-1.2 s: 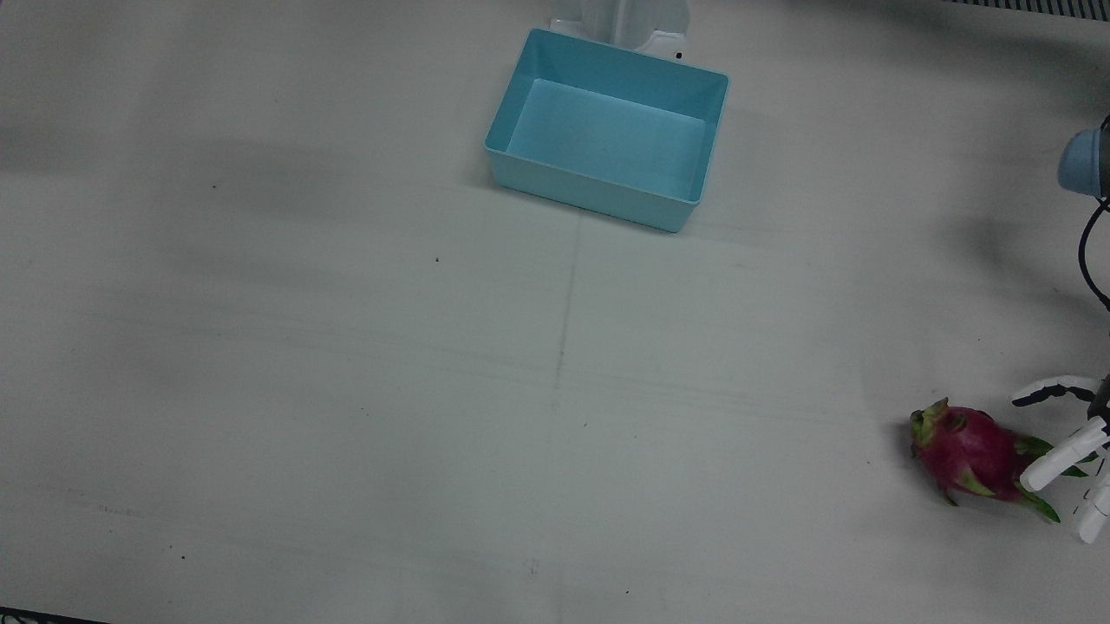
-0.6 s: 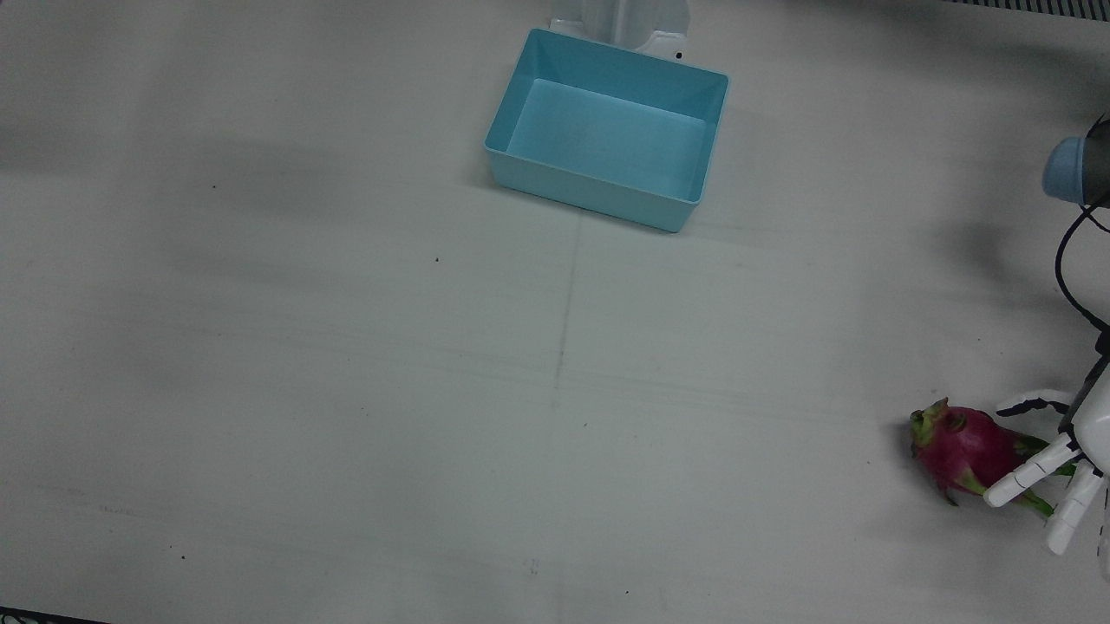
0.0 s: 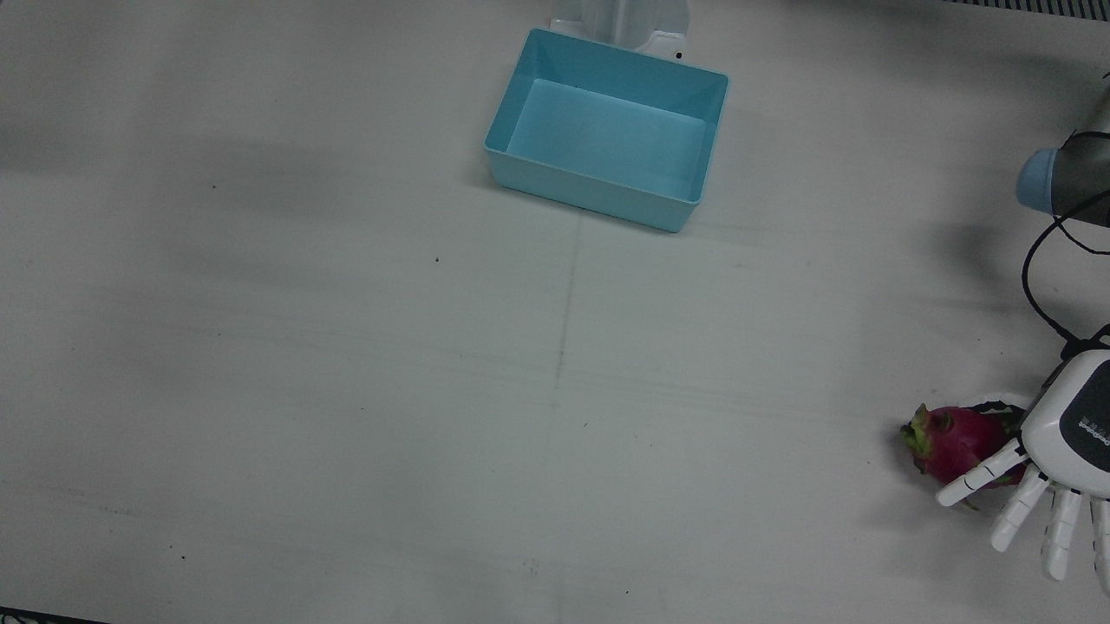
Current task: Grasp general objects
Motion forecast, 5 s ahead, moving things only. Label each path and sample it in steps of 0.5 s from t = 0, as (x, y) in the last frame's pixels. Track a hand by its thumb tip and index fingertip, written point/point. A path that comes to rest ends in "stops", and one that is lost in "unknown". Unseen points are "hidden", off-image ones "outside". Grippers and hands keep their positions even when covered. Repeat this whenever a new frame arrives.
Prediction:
pink dragon fruit: (968, 447) (964, 451) (960, 454) (956, 457) (939, 432) (913, 389) (869, 313) (821, 238) (741, 169) (661, 100) (615, 61)
white robot hand: (961, 407)/(942, 501) (958, 412)/(942, 500) (955, 418)/(943, 500) (952, 423)/(943, 499) (927, 395)/(926, 474) (897, 351)/(895, 431) (862, 275)/(838, 356) (823, 200)/(779, 280) (750, 135)/(696, 208) (676, 71)/(613, 135) (634, 31)/(566, 92)

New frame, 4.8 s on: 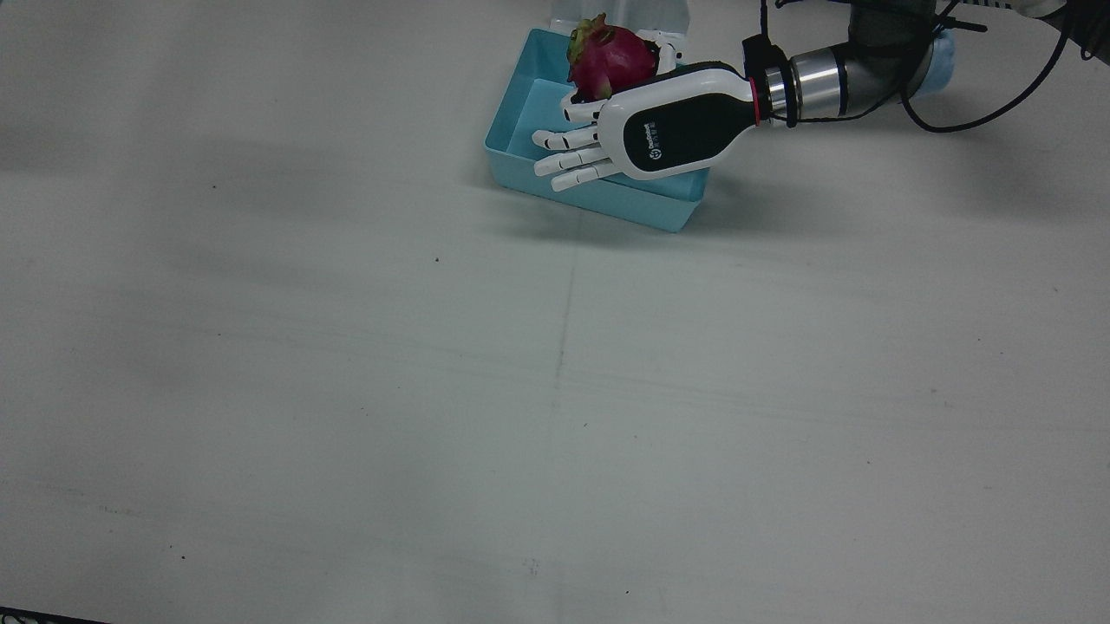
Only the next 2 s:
pink dragon fruit: (617, 62) (612, 59) (601, 84) (590, 109) (581, 130)
white robot hand: (636, 36)/(569, 95) (631, 24)/(564, 89) (725, 128)/(649, 233) (819, 234)/(736, 379) (900, 324)/(810, 504)

